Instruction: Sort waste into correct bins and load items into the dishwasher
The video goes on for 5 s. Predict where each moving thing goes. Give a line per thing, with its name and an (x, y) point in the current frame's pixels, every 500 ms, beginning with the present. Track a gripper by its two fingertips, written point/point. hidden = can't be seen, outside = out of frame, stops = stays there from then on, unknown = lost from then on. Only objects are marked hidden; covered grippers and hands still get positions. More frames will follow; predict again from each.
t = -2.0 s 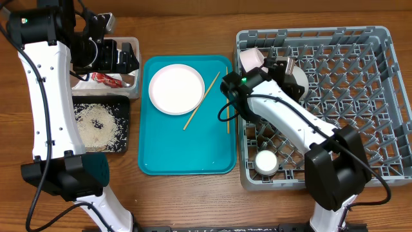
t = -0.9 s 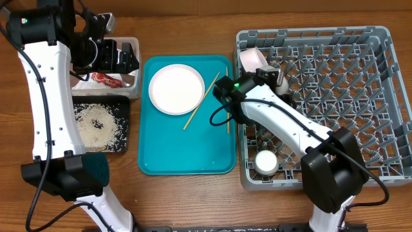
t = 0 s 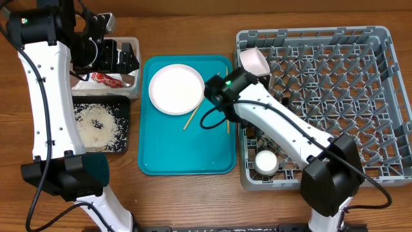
pink plate: (176, 90) (176, 90) (176, 90) (175, 89) (174, 88) (174, 85) (176, 81) (207, 70) (281, 48) (303, 46) (293, 58)
robot's right gripper: (262, 118)/(293, 115) (205, 79)/(236, 83) (191, 89)/(209, 92) (191, 93)/(205, 96) (196, 97)/(203, 98) (202, 98)/(203, 99) (206, 97)/(206, 97) (262, 41)/(262, 41) (337, 42)/(337, 42) (320, 48)/(320, 48) (294, 55)/(320, 55)

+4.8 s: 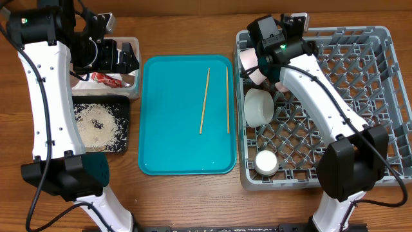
wooden chopstick: (205, 101) (205, 101) (205, 101) (205, 101) (205, 102) (226, 92) (270, 76) (288, 105) (286, 124) stops
robot's right gripper: (300, 53)/(318, 53) (277, 43)/(301, 45) (199, 83)/(214, 84) (199, 106)/(212, 108) (205, 114)/(205, 114) (213, 99)/(213, 99) (272, 84)/(272, 84) (294, 117)/(294, 117) (286, 116)/(298, 116) (202, 88)/(225, 83) (212, 100)/(231, 97)

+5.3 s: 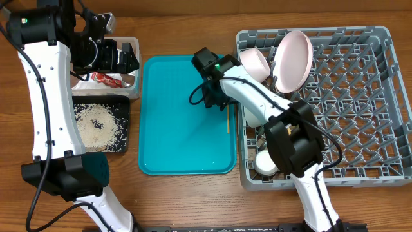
wooden chopstick: (228, 100) (222, 101) (214, 102) (235, 106) (274, 111) (293, 121) (281, 140) stops
robot's right gripper: (214, 101)/(231, 99) (212, 102)/(228, 101) (215, 110)/(215, 110) (229, 74)/(229, 74) (288, 89)/(288, 89) (296, 116)/(303, 116) (295, 105)/(310, 106) (299, 110)/(340, 117) (319, 97)/(363, 107) (316, 103)/(354, 104) (300, 123)/(333, 118)

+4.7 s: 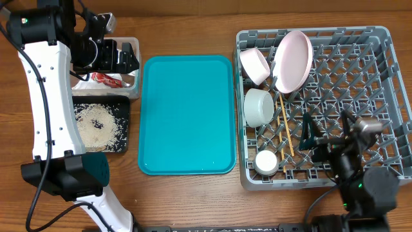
robot's left gripper: (107, 68)/(138, 66) (107, 68)/(138, 66) (107, 68)/(138, 66) (107, 68)/(138, 66) (107, 68)/(138, 66) (93, 71)/(128, 70) (81, 61)/(126, 72) (119, 124)/(155, 135) (116, 133)/(151, 138) stops
robot's right gripper: (305, 114)/(340, 111) (299, 126)/(332, 120) (297, 129)/(329, 123) (293, 132)/(324, 128) stops

